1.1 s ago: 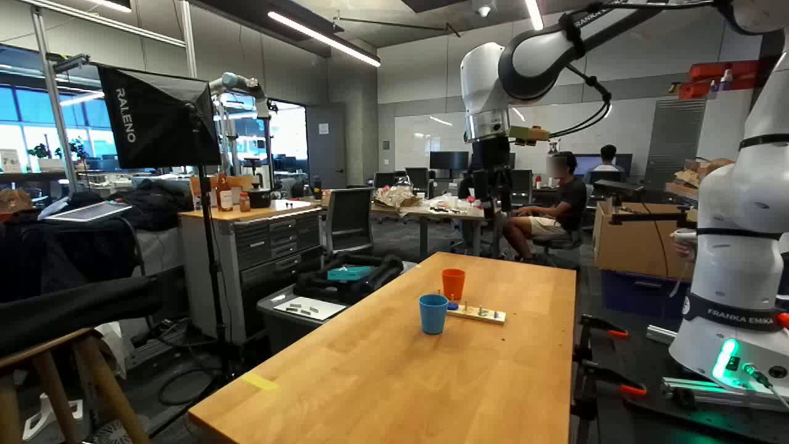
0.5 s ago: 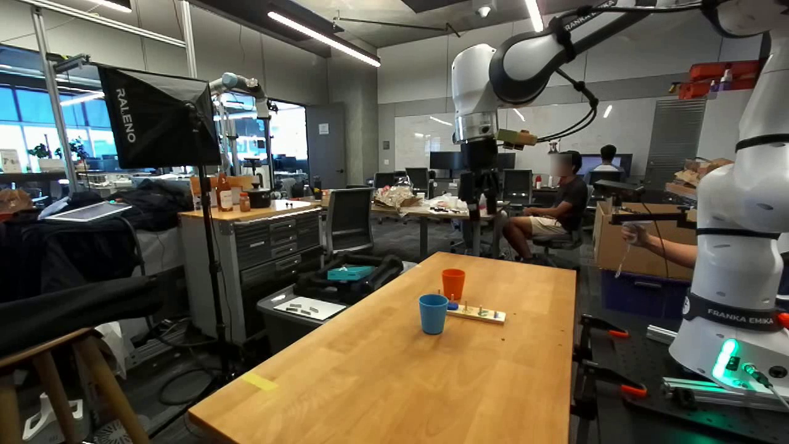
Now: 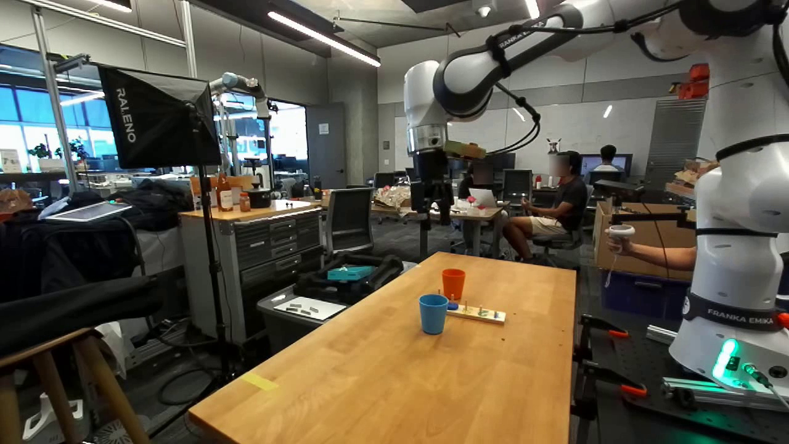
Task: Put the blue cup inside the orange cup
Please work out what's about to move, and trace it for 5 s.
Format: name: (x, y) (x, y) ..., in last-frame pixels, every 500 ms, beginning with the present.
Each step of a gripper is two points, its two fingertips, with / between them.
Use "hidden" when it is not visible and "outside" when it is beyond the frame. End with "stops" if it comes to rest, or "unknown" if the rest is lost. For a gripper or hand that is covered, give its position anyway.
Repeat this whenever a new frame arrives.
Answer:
blue cup: (433, 313) (433, 313) (433, 313) (433, 313) (433, 313) (433, 313) (429, 306) (416, 279) (406, 233) (437, 236) (448, 249)
gripper: (447, 225)/(429, 231) (442, 252)/(425, 260) (444, 271)/(429, 282) (445, 296)/(431, 309) (442, 310)/(428, 324) (434, 317)/(426, 324) (426, 307)/(425, 307) (407, 276)/(406, 277) (399, 229)/(398, 230) (431, 233)/(430, 233) (444, 250)/(443, 251)

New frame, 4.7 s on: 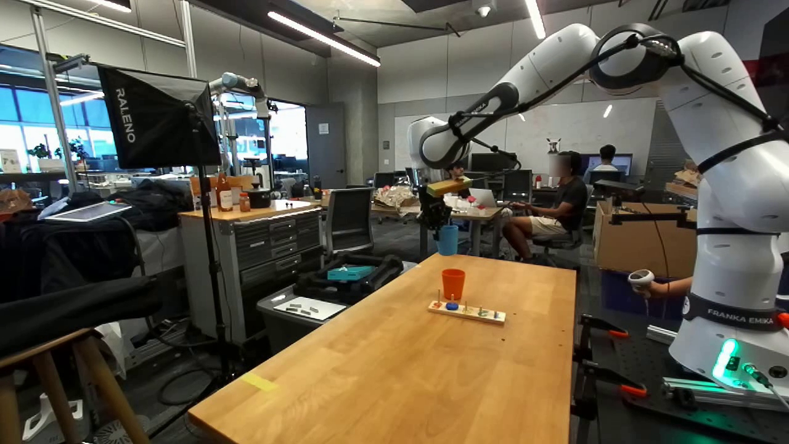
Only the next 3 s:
blue cup: (448, 239) (449, 253) (447, 254) (447, 257) (450, 265) (452, 274) (454, 279)
gripper: (439, 239)/(437, 239) (442, 253)/(441, 254) (437, 253)/(436, 254) (440, 253)/(438, 253) (446, 257)/(445, 257) (449, 256)/(441, 259) (437, 235)/(416, 240)

